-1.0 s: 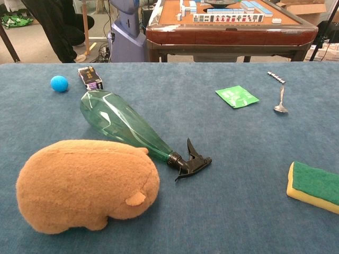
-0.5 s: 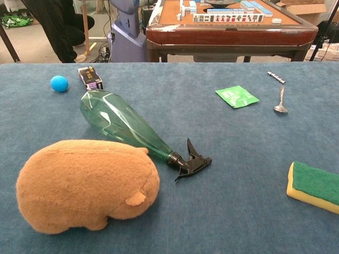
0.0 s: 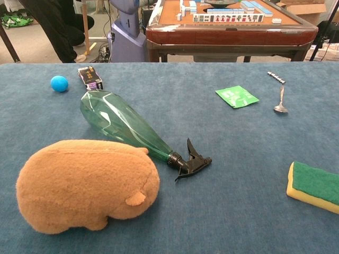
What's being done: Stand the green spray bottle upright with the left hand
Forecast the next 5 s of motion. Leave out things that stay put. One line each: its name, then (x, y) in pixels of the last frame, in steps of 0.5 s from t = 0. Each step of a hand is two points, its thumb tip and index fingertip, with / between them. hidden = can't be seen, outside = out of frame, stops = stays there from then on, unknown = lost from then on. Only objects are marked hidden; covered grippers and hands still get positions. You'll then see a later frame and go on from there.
green spray bottle: (132, 129) (132, 129) (132, 129) (132, 129) (132, 129) (132, 128) (129, 124) (124, 106) (113, 76) (104, 70) (90, 71)
left robot hand: outside (19, 100)/(50, 46) (69, 108)/(103, 64) (94, 124)/(132, 88) (109, 139)/(148, 108) (120, 148)/(156, 123) (123, 140)/(149, 120) (123, 117)/(135, 96) (115, 77)/(123, 65) (107, 68)/(111, 59) (90, 70)/(93, 60)

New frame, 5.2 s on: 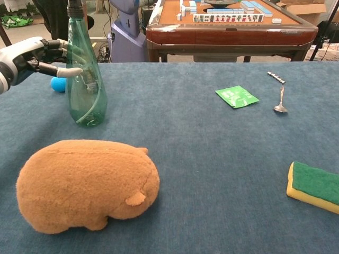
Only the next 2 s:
green spray bottle: (84, 71) (71, 73) stops
left robot hand: (82, 71)/(85, 61) (66, 80)/(70, 54) (58, 78)/(59, 47) (22, 77)/(25, 35) outside

